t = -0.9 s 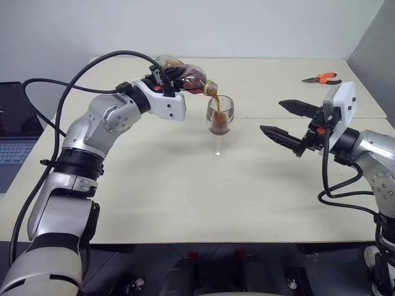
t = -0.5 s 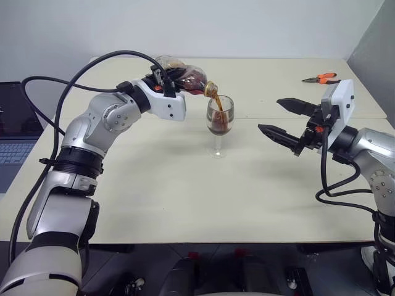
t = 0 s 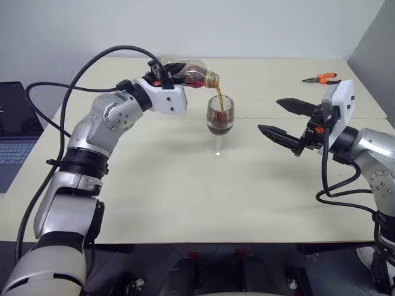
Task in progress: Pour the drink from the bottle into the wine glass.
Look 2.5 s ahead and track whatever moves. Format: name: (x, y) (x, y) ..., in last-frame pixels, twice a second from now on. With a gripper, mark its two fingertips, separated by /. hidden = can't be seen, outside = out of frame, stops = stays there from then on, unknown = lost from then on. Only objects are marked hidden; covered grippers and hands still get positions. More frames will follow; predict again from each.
clear plastic bottle of dark drink: (186, 72) (165, 76) (128, 111) (124, 126) (125, 126) (128, 125)
left gripper: (186, 64)/(183, 79) (156, 72)/(172, 81) (120, 112)/(138, 113) (117, 128)/(135, 129) (106, 134)/(136, 140) (94, 133)/(123, 150)
right gripper: (276, 101)/(258, 126) (273, 102)/(256, 128) (256, 103)/(241, 133) (253, 102)/(239, 132) (256, 103)/(243, 132) (268, 105)/(257, 134)

